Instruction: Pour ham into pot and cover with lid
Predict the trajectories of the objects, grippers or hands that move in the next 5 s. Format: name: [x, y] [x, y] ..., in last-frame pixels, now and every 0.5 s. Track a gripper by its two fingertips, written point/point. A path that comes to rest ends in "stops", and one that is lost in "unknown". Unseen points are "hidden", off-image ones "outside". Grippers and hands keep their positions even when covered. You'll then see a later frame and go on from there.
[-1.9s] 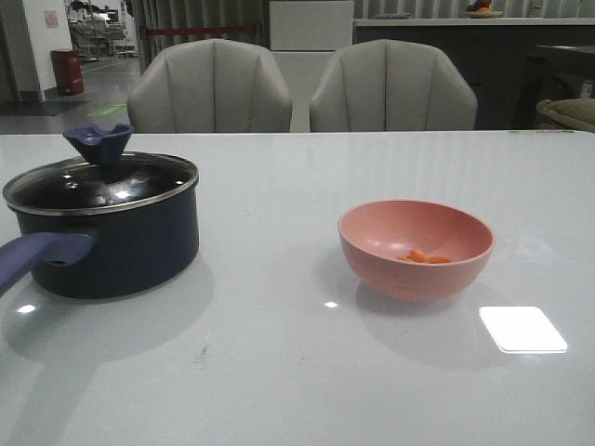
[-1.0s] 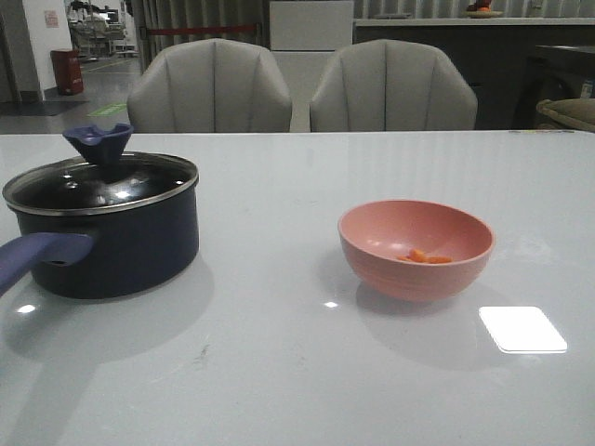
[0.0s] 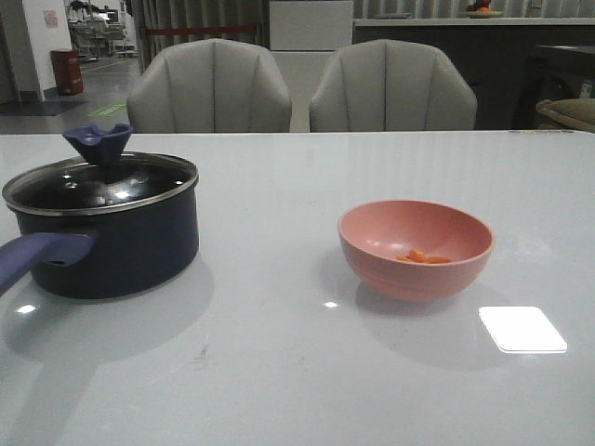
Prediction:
glass lid with blue knob: [100, 177] [100, 177] [100, 177] [100, 177] [100, 177] [101, 164] [43, 117] hidden hidden hidden hidden
left gripper: outside outside outside [43, 87]/[127, 89] [59, 126]/[143, 129] [69, 136]/[147, 139] outside outside outside outside outside

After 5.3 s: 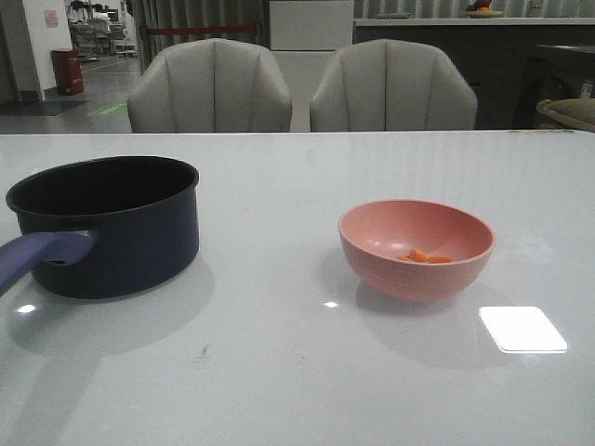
pink bowl: [416, 248] [416, 248] [416, 248] [416, 248] [416, 248] [416, 248] [416, 248] [404, 215] [269, 120] [130, 54] [102, 54]
orange ham slices: [424, 259] [424, 259] [424, 259] [424, 259] [424, 259] [424, 259] [424, 259] [413, 226] [284, 131] [145, 78] [129, 110]
right gripper: outside outside outside outside outside [525, 158]/[593, 163] [453, 250]/[510, 253] [447, 222]/[477, 225] [319, 124]/[345, 123] [186, 49]/[215, 48] [121, 71]/[151, 73]

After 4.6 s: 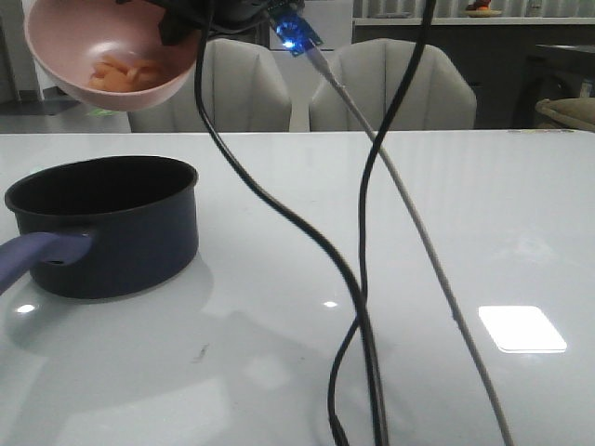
pink bowl: [112, 48] [100, 56] [82, 69] [151, 51] [219, 32] [286, 73] [350, 152] [414, 231] [427, 246] stops
orange ham slices: [126, 76] [130, 119] hidden hidden hidden hidden hidden hidden hidden hidden hidden
right gripper: [168, 41]/[198, 40] [110, 79]/[140, 82] [108, 122]/[136, 117] [187, 78]/[215, 75] [266, 34]/[295, 32] [330, 57]/[364, 55] [384, 122]/[425, 119] [437, 187]/[486, 183] [489, 104]/[548, 103] outside outside

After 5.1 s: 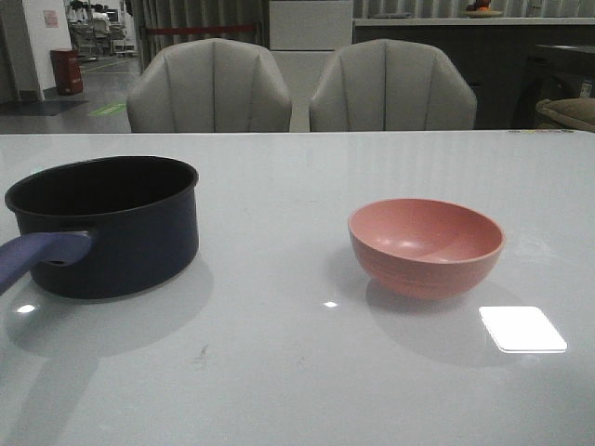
glass lid with blue knob: hidden hidden hidden hidden hidden hidden hidden hidden [19, 127] [96, 161] [98, 163]

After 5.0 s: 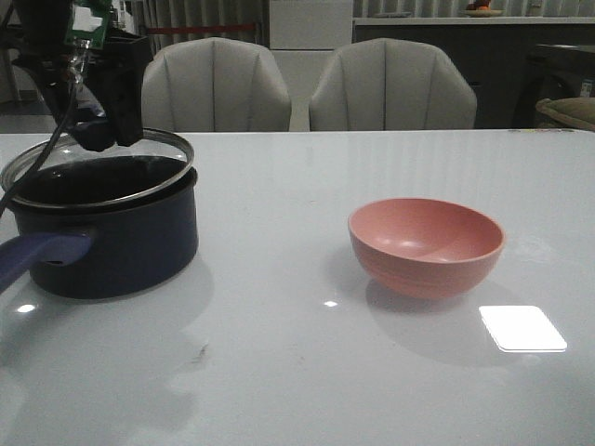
glass lid with blue knob: [98, 163] [97, 174] [97, 175] [108, 175] stops
left gripper: [72, 131]/[129, 143] [73, 143]/[131, 155] [75, 148]/[135, 160] [85, 146]/[152, 155] [82, 146]/[145, 158] [82, 145]/[146, 158] [79, 113]/[153, 129] outside outside outside outside

